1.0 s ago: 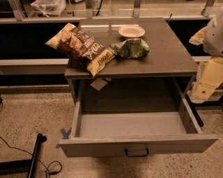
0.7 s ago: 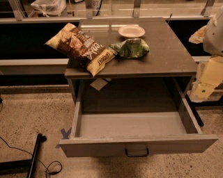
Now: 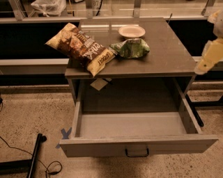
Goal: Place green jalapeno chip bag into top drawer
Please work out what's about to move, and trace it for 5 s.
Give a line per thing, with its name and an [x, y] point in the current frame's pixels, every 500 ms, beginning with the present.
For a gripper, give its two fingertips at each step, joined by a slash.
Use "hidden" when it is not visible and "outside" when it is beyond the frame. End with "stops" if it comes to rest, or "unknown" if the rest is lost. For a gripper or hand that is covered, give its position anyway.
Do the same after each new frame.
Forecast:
green jalapeno chip bag: [130, 48] [130, 48] [130, 48] [130, 48] [130, 48] [130, 48] [130, 48] [135, 45] [149, 40] [155, 37] [140, 57]
robot gripper with yellow fingers: [198, 72]/[209, 20] [190, 54]/[200, 9] [171, 49]/[183, 10] [155, 48]/[166, 16] [144, 48]/[155, 19] [138, 51]/[148, 26] [137, 48]/[142, 35] [142, 42]/[145, 37] [158, 35]/[160, 31] [165, 32]/[167, 26] [149, 52]/[152, 47]

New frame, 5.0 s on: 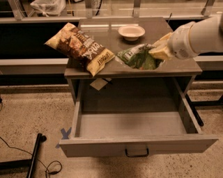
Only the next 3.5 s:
green jalapeno chip bag: [140, 57] [138, 69] [136, 81] [147, 100] [153, 112] [148, 110] [146, 123] [146, 123]
robot gripper with yellow fingers: [149, 52]/[152, 47] [147, 65]/[150, 60] [147, 77]/[148, 72] [158, 96]/[159, 90] [164, 108]/[164, 102] [159, 106]/[159, 101] [151, 112]/[155, 94] [163, 115]/[172, 76]

